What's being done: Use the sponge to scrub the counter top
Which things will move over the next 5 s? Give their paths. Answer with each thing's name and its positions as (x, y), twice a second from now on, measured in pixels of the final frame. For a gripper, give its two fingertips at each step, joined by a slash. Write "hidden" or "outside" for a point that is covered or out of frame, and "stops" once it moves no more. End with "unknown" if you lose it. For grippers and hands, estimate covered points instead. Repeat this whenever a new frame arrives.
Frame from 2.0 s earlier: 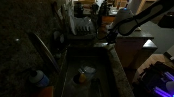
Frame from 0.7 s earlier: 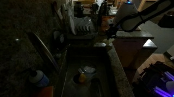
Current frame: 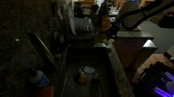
pale yellow sponge: (108, 41) (109, 50) (115, 56) (117, 67) (117, 73) (115, 61) (112, 50) (111, 51) (114, 57) (118, 68) (128, 77)
gripper: (107, 39)/(108, 39) (107, 48)/(108, 48) (116, 54)/(116, 54) (113, 61)/(113, 61) (114, 74)/(114, 74) (114, 61)/(114, 61) (111, 48)/(112, 48) (108, 48)/(108, 48) (112, 55)/(112, 55) (113, 67)/(113, 67) (125, 72)/(125, 72)

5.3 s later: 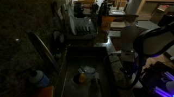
pale yellow sponge: (135, 81) (128, 76) (118, 60) (113, 53) (112, 51) (116, 59) (118, 64) (117, 59) (113, 52) (113, 51) (114, 50)
gripper: (129, 78)/(130, 78) (124, 74)/(124, 74) (116, 59)/(116, 59) (111, 50)/(111, 50) (110, 48)/(110, 48) (113, 57)/(113, 57) (117, 64)/(118, 64) (115, 57)/(115, 57) (111, 50)/(111, 50) (108, 48)/(112, 49) (105, 46)/(113, 48)

